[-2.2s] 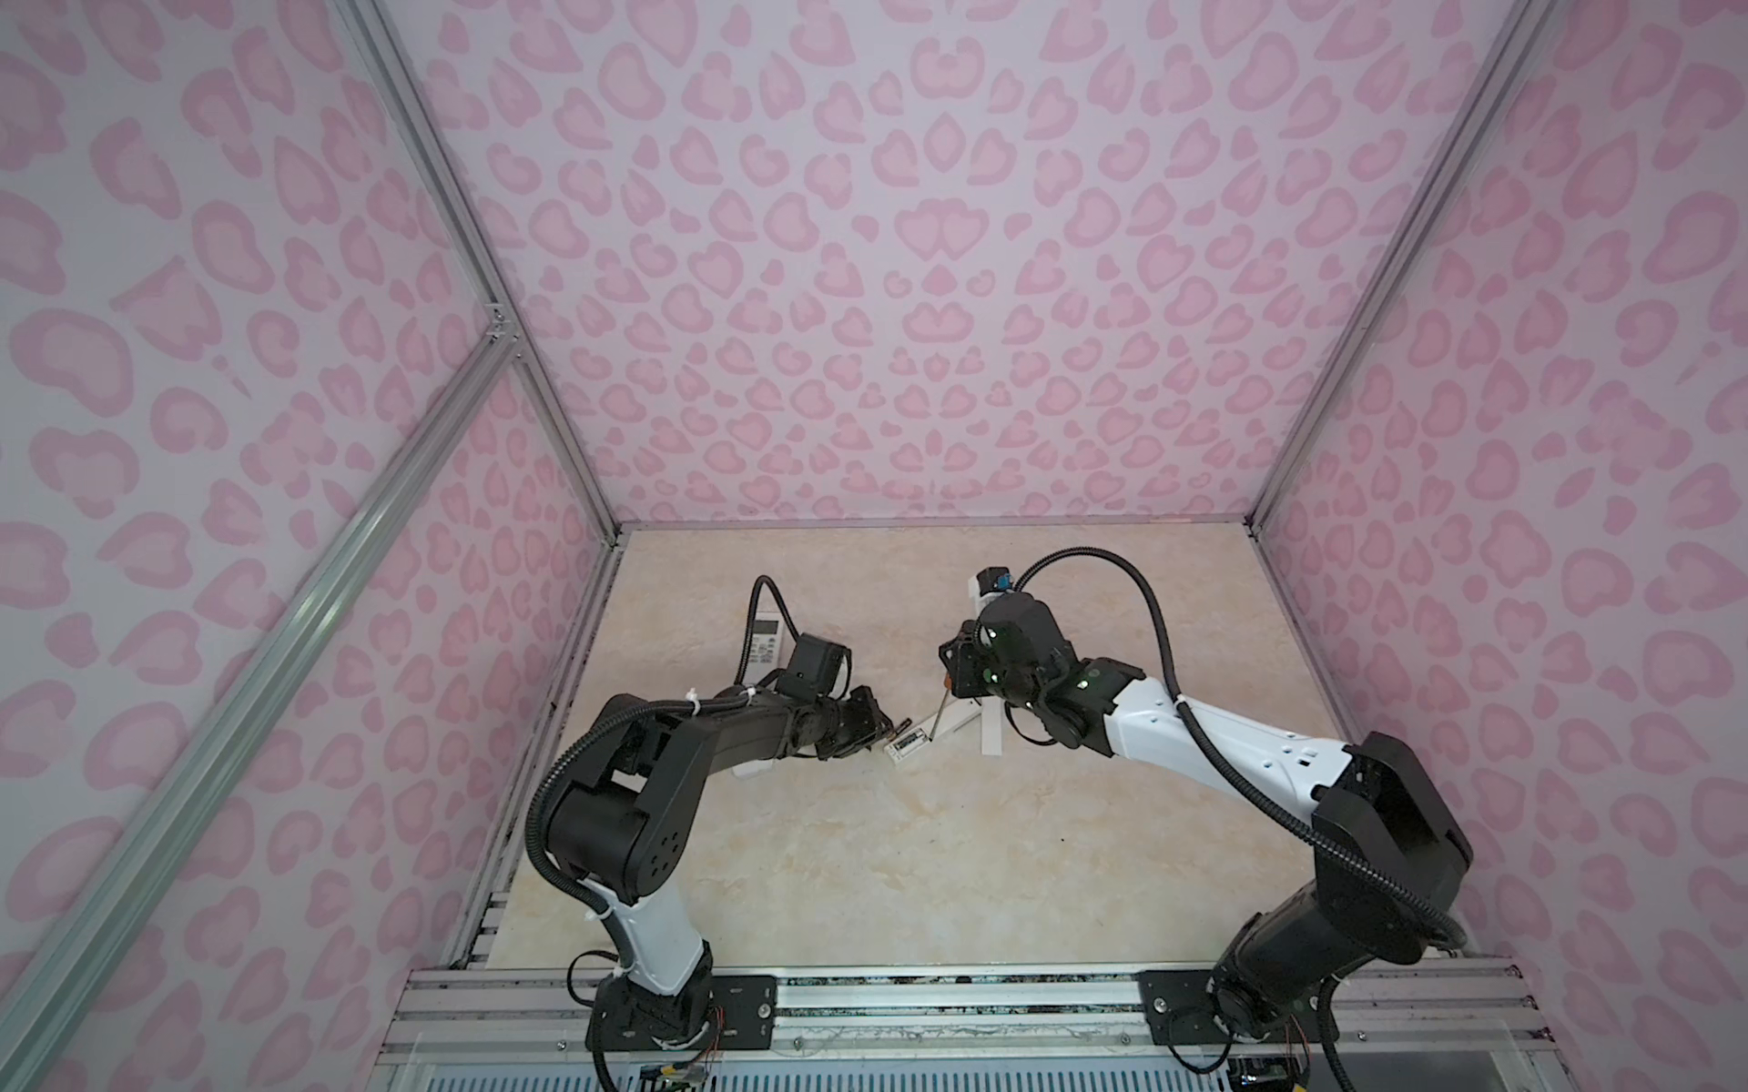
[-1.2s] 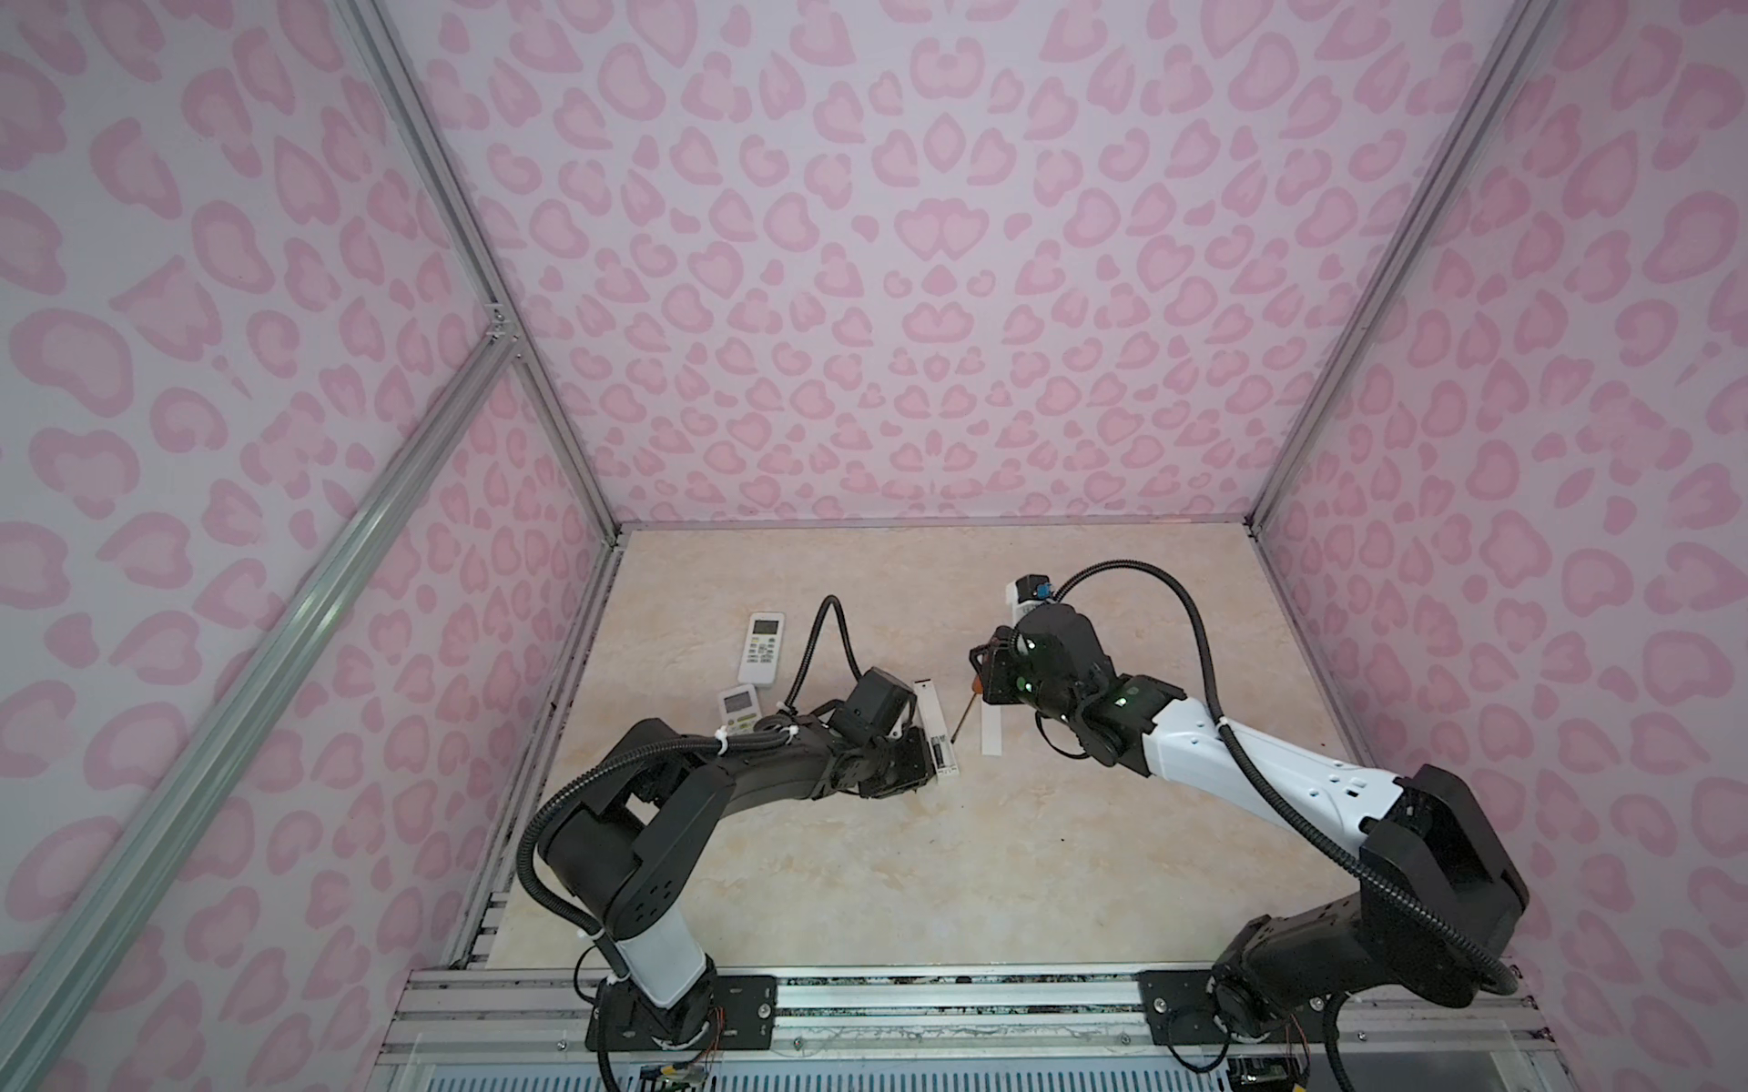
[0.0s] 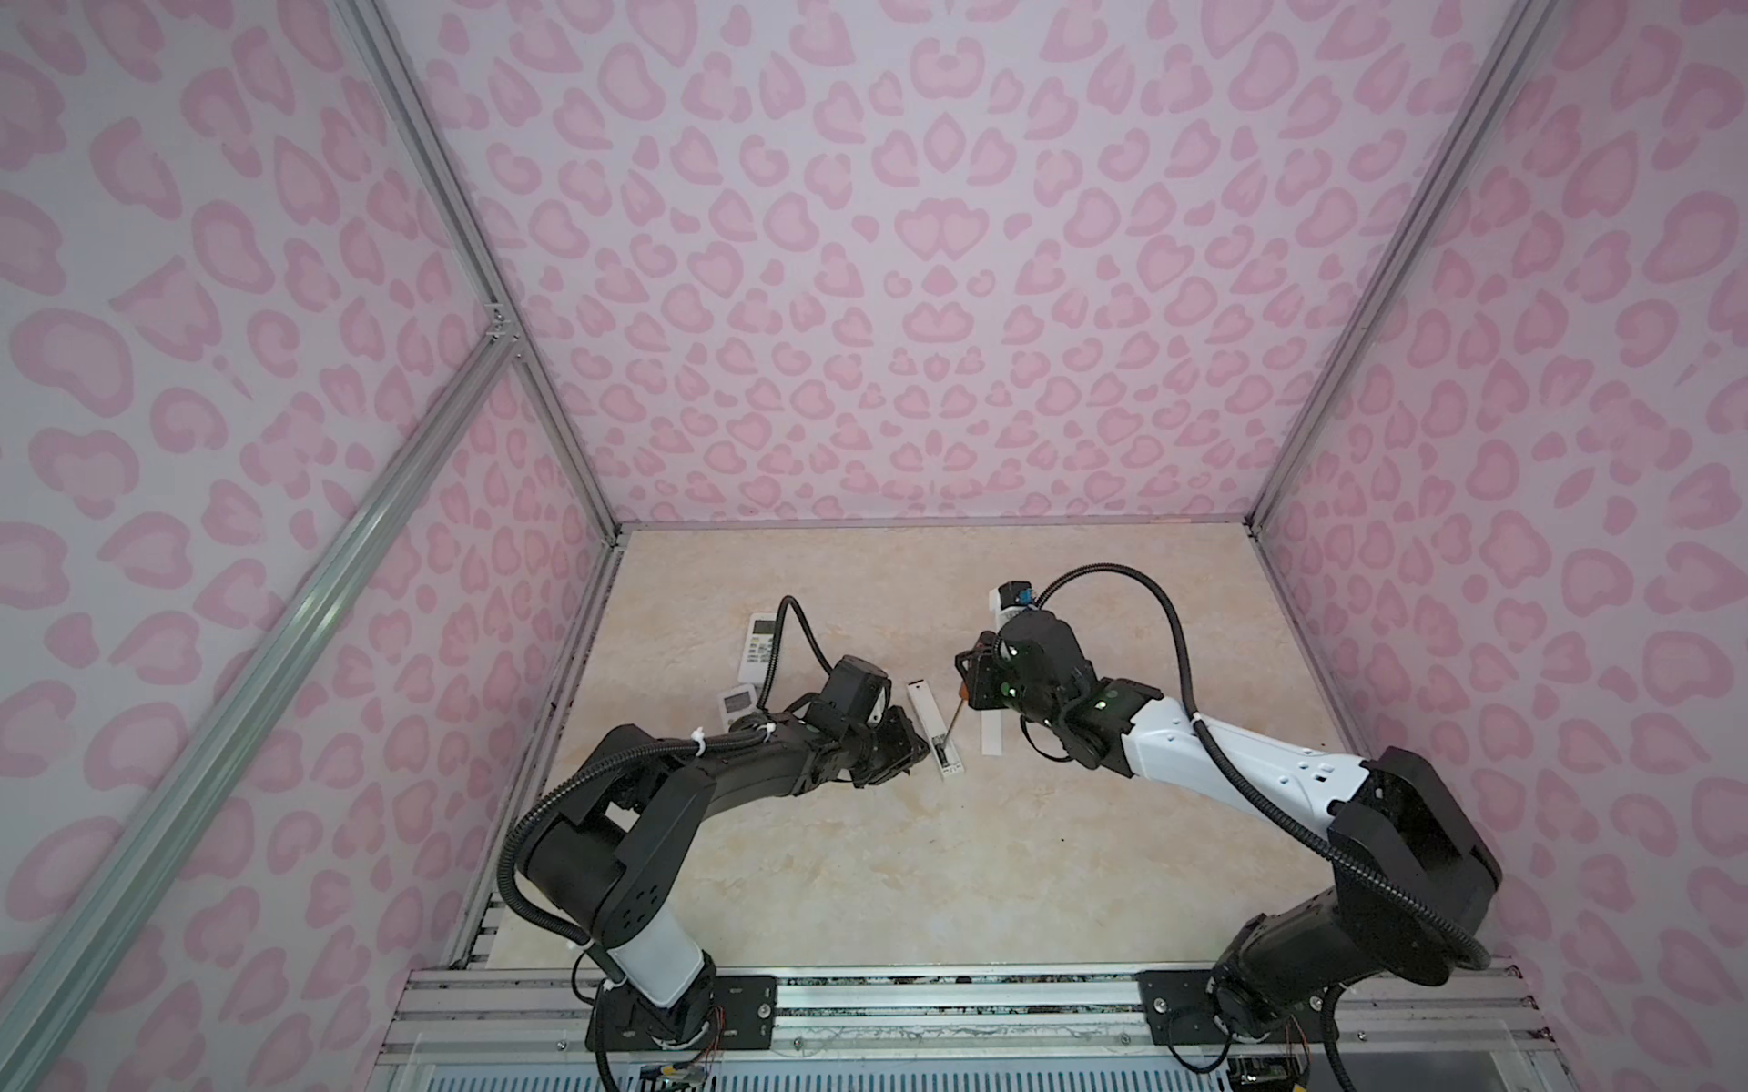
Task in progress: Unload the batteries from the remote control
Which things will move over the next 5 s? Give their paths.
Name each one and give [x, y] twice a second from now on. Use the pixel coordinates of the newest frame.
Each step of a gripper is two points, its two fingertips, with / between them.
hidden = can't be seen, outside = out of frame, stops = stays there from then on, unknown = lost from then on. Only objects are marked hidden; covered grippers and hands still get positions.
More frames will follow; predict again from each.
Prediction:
robot's left gripper: [918, 754]/[929, 747] [922, 736]/[935, 725] [931, 732]/[943, 722] [939, 728]/[949, 719] [940, 726]/[949, 719] [941, 725]/[950, 719] [943, 726]/[951, 720] [943, 726]/[950, 721] [938, 729]/[949, 722] [932, 720]/[947, 712] [926, 756]/[936, 750]
robot's right gripper: [958, 662]/[975, 661] [952, 668]/[969, 666] [940, 673]/[958, 668] [927, 676]/[945, 669] [936, 679]/[954, 672] [937, 681]/[955, 674] [928, 682]/[946, 674] [938, 688]/[956, 681] [967, 653]/[986, 651] stops

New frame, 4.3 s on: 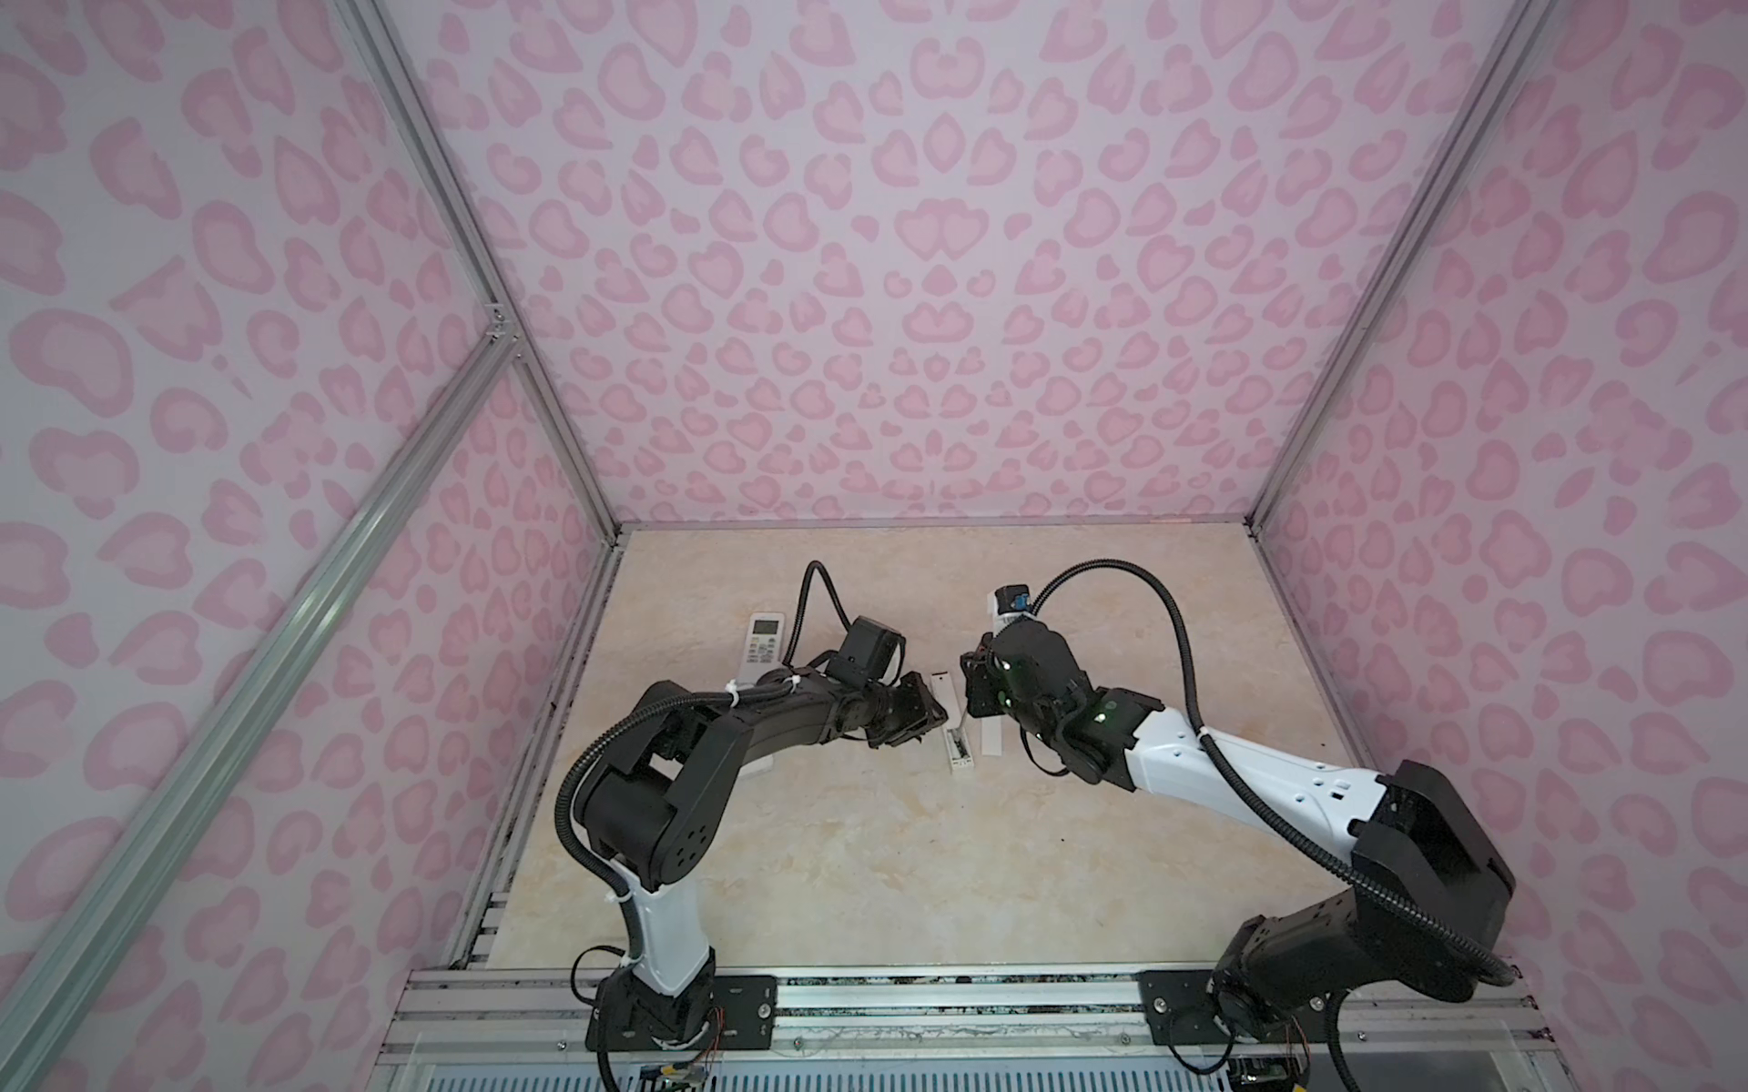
small dark battery: [956, 745] [956, 745] [956, 745] [949, 747] [942, 748] [940, 748] [940, 748] [940, 748] [940, 748] [931, 748] [901, 726]
small dark battery: [961, 745] [961, 745] [961, 745] [955, 747] [947, 749] [945, 751] [945, 751] [945, 751] [945, 751] [937, 751] [929, 759]
robot's left gripper: [933, 725]/[948, 716] [928, 739]/[938, 734] [925, 764]/[938, 757] [932, 761]/[944, 753] [935, 759]/[947, 751] [926, 768]/[939, 757] [935, 760]/[935, 760] [936, 761]/[937, 761] [936, 761]/[936, 761] [930, 761]/[930, 760] [904, 760]/[910, 753]

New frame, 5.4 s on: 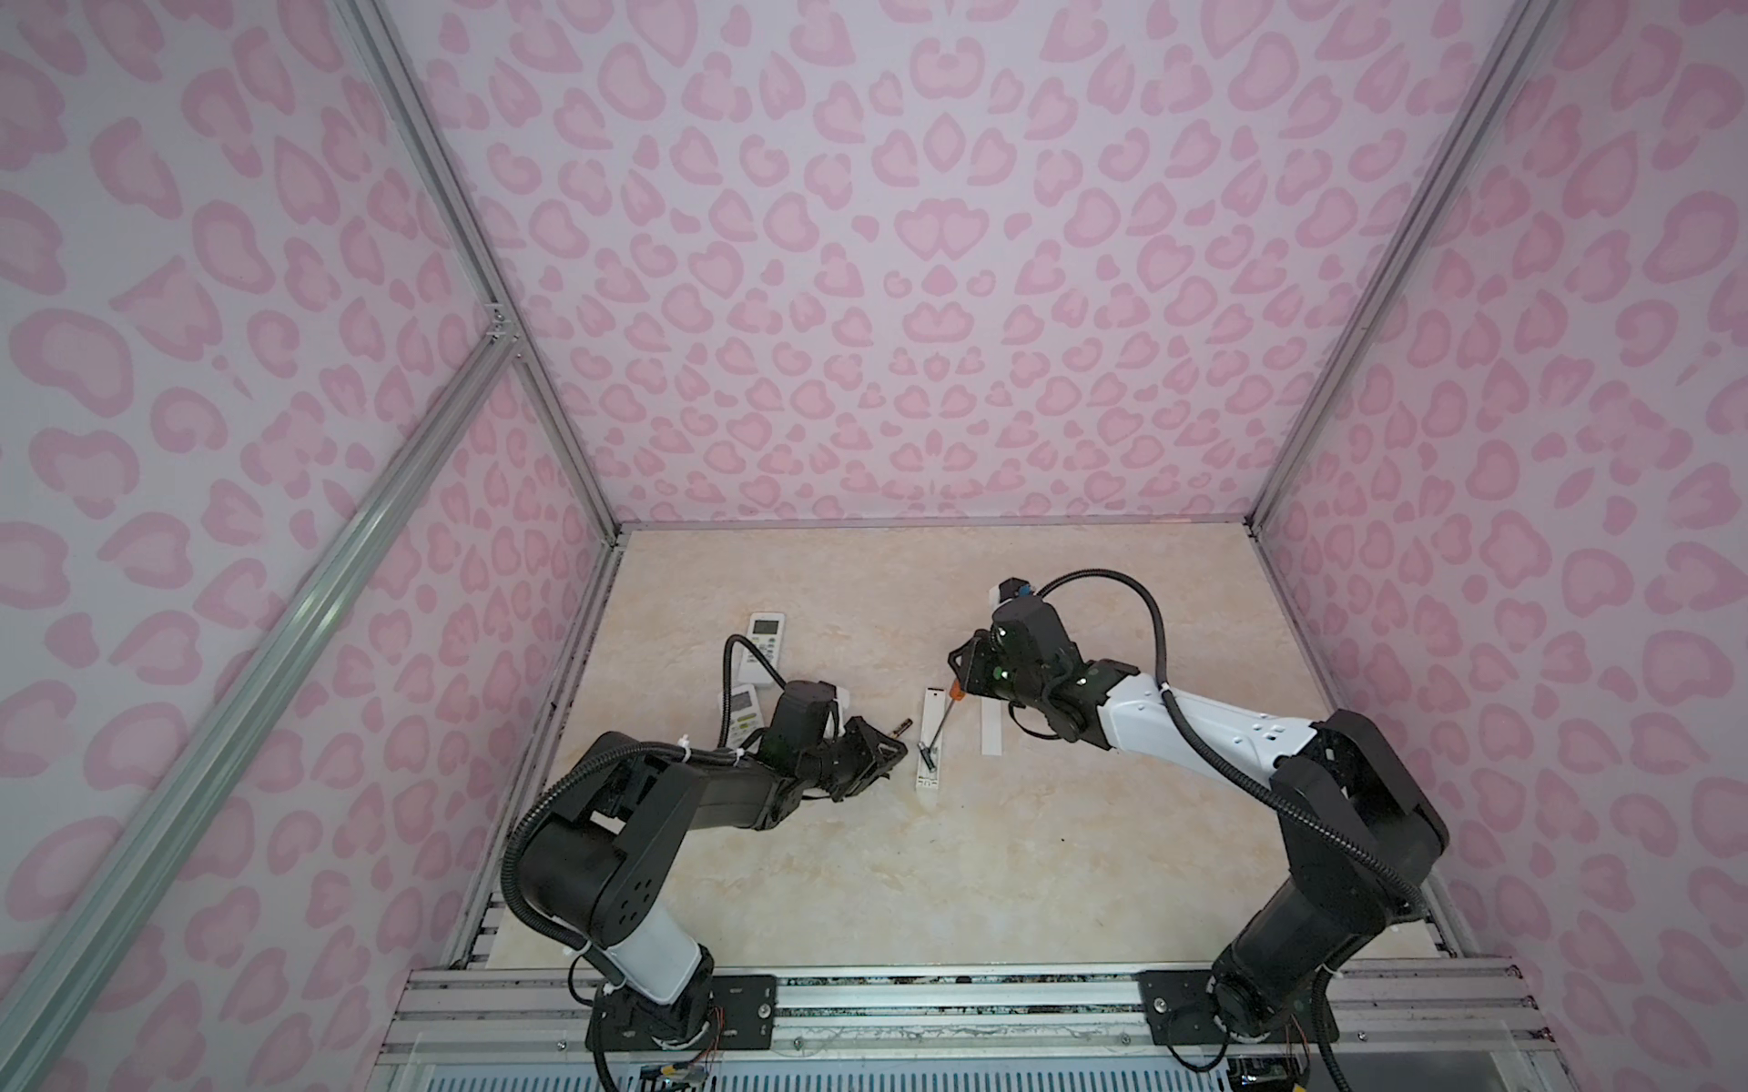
small dark battery: [901, 726] hidden hidden hidden [770, 903] [764, 922] [775, 912] [787, 901] stops
robot's left gripper: [900, 758]/[907, 750] [928, 793]/[932, 788] [923, 772]/[928, 768] [913, 745]/[919, 739] [763, 869]/[763, 868] [742, 929]/[743, 928] [766, 877]/[767, 876] [815, 807]/[831, 790] [891, 761]/[908, 750] [909, 752]/[924, 740] [930, 737]/[941, 727]

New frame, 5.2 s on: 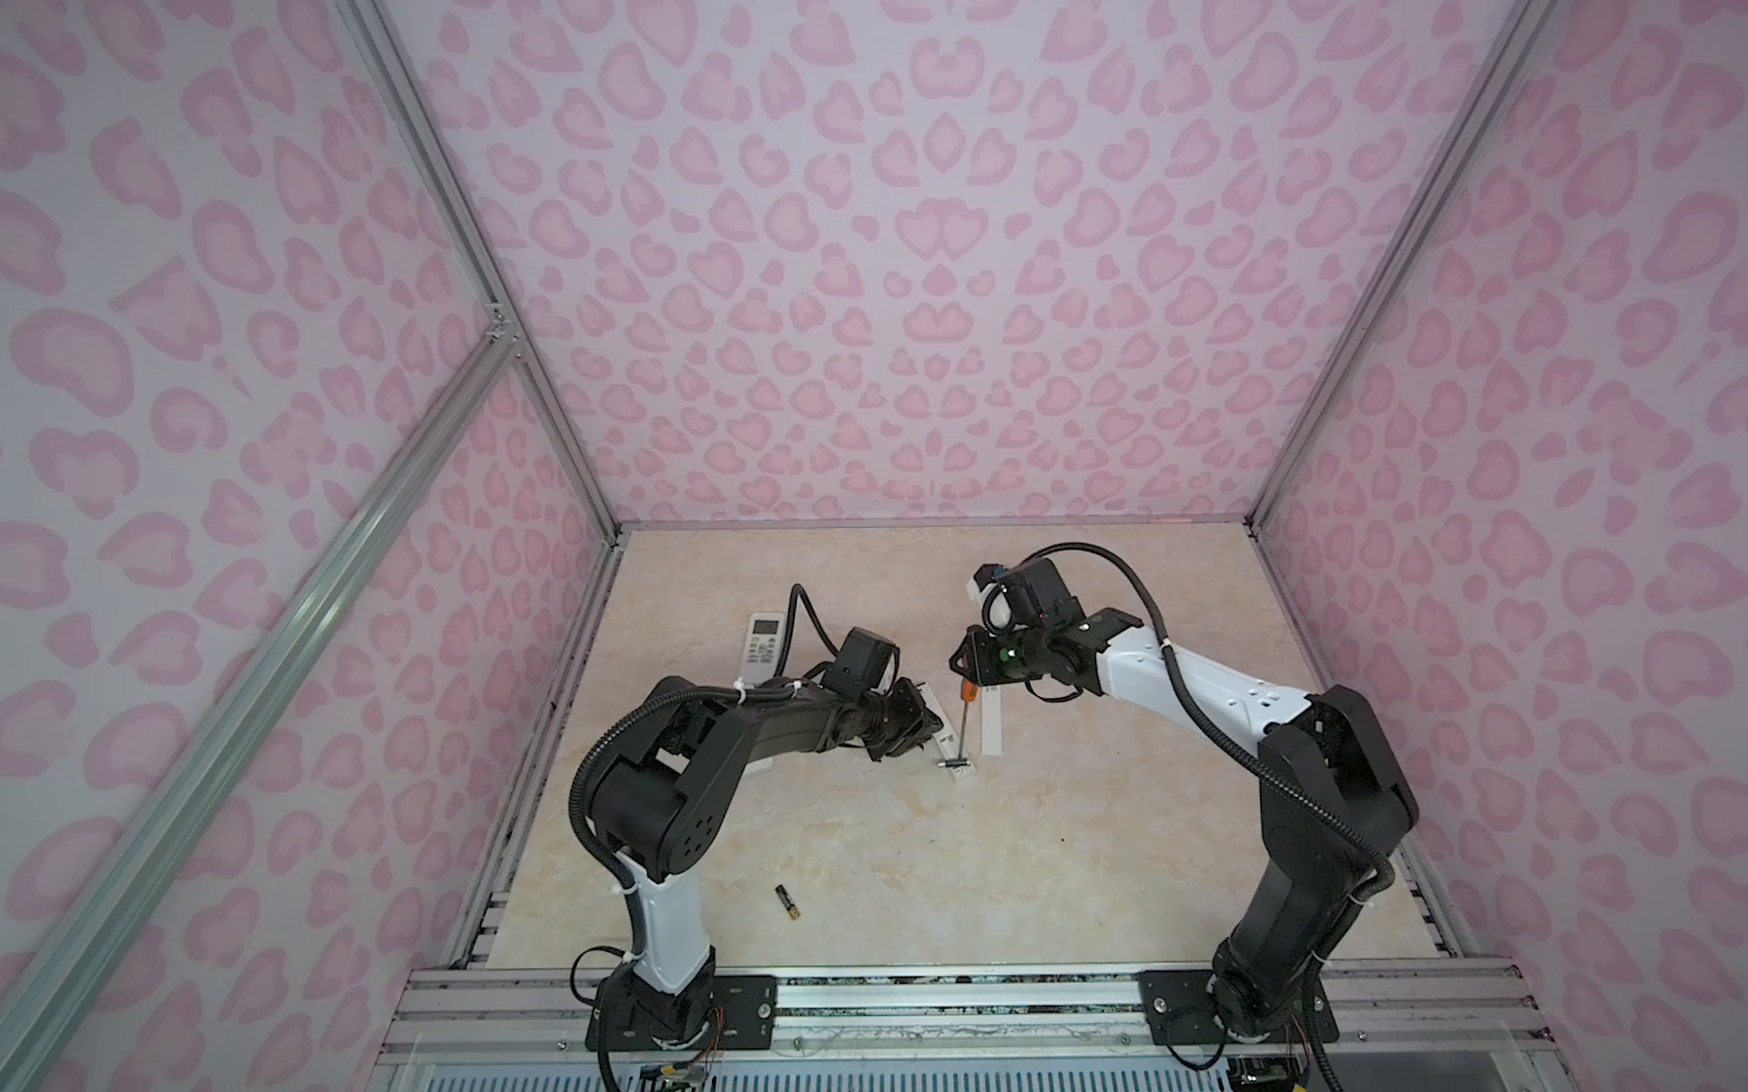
orange-handled screwdriver: [967, 707] [961, 704] [967, 702] [961, 756] [1082, 743] [1115, 757] stops
small dark battery: [953, 764] [950, 764] [934, 784] [899, 803] [885, 809] stops
white remote with display: [746, 729] [746, 729] [746, 729] [746, 729] [746, 729] [746, 729] [745, 731] [743, 734] [755, 740] [786, 734] [808, 719]
robot's left gripper: [931, 735]/[941, 726] [932, 734]/[942, 725] [933, 731]/[943, 722] [927, 732]/[941, 721] [895, 703]/[923, 689] [742, 735]/[786, 713] [714, 754]/[766, 727] [727, 748]/[767, 728] [740, 755]/[772, 737] [783, 741]/[812, 720] [815, 723]/[841, 700]
robot's right gripper: [953, 665]/[968, 663] [947, 665]/[963, 663] [954, 659]/[969, 657] [954, 703]/[970, 703] [1084, 680]/[1100, 685] [1104, 717]/[1122, 721] [1102, 703]/[1131, 707] [1096, 666]/[1126, 669] [980, 685]/[1008, 683] [843, 733]/[866, 736] [829, 728]/[850, 732]

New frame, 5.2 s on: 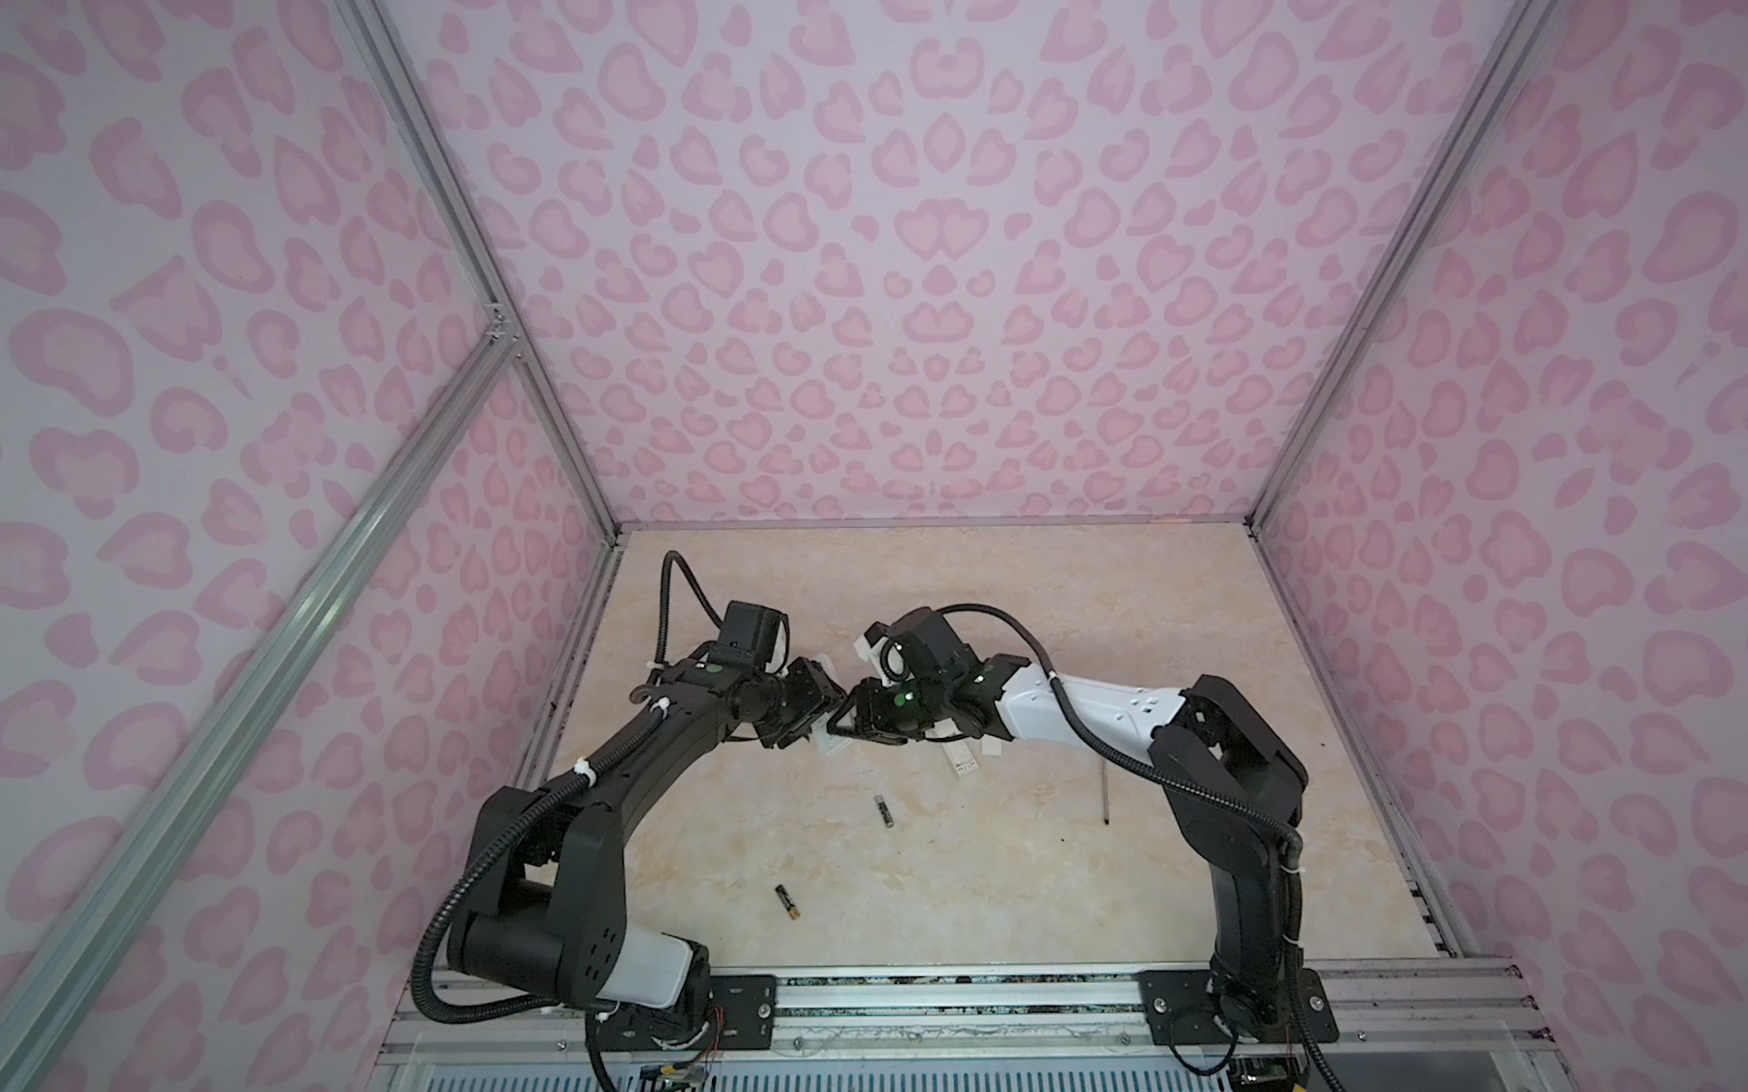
white remote with display: [817, 713] [825, 696] [828, 679] [797, 691] [784, 704] [797, 695] [824, 669] [828, 633] stops
small white battery cover: hidden hidden hidden hidden hidden hidden [851, 686] [857, 652] stops
robot's left gripper: [818, 720]/[844, 697] [813, 710]/[848, 683] [792, 684]/[822, 652] [792, 704]/[811, 669] [801, 716]/[811, 696] [803, 693]/[808, 683] [801, 639]/[805, 631] [805, 614]/[808, 607] [807, 613]/[810, 607] stops
robot's right gripper: [828, 728]/[844, 731] [831, 724]/[836, 725] [851, 725]/[857, 723] [844, 754]/[850, 748] [848, 748]/[853, 741] [838, 728]/[867, 699] [882, 678]/[916, 672] [879, 662]/[901, 675] [875, 651]/[892, 666] [861, 641]/[877, 657] [868, 650]/[877, 660]

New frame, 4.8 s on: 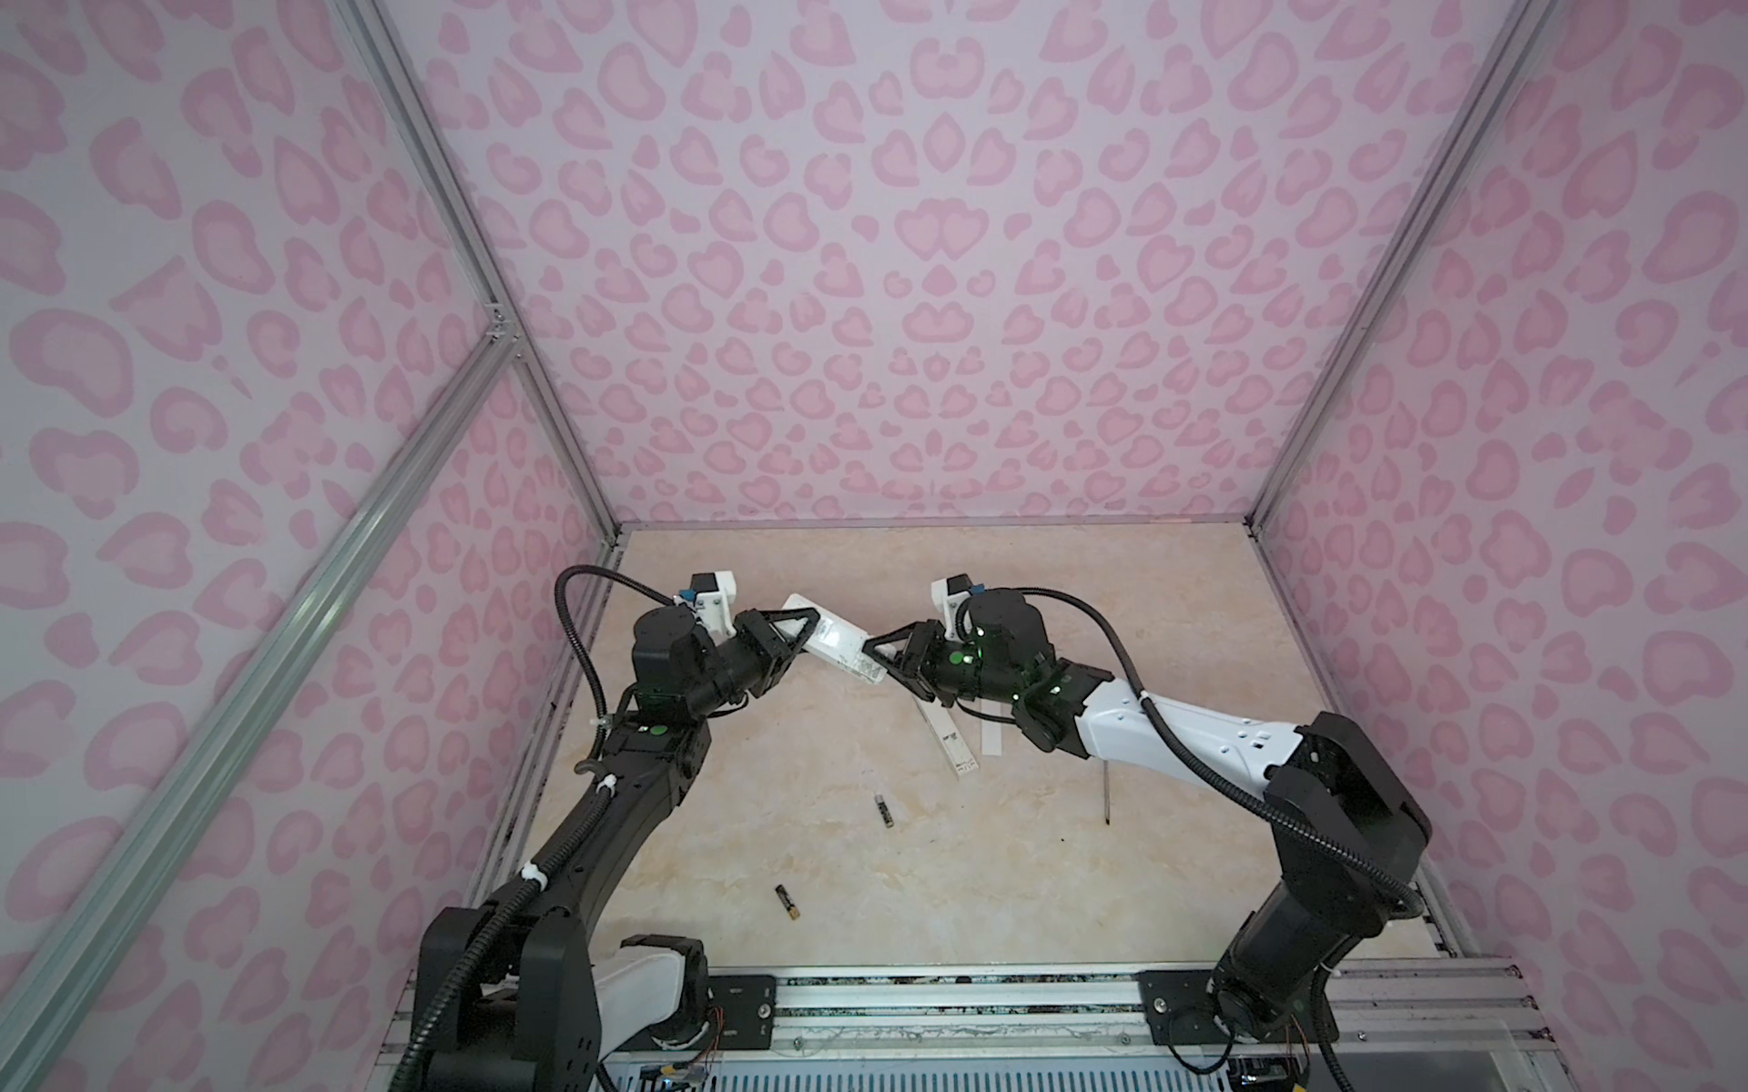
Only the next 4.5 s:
white remote with display: [833, 639] [833, 641] [833, 643] [834, 646] [839, 656] [854, 688] [870, 725] stops
small white battery cover: [866, 658] [867, 660] [868, 662] [871, 662] [895, 658] [970, 683] [1045, 724] stops
robot's left gripper: [816, 621]/[819, 615] [819, 623]/[821, 617] [815, 627]/[818, 621] [815, 630]/[818, 624] [818, 638]/[821, 632] [836, 678]/[839, 671] [859, 704]/[863, 697] [863, 712]/[867, 705] [841, 721]/[859, 700] [802, 728]/[825, 707]
robot's right gripper: [864, 648]/[874, 659] [869, 655]/[881, 668] [878, 660]/[885, 667] [876, 651]/[878, 654] [876, 643]/[877, 644] [975, 666]/[977, 666] [1045, 720]/[1048, 720] [1037, 725]/[1054, 723] [1014, 703]/[1038, 699] [936, 717]/[957, 714]

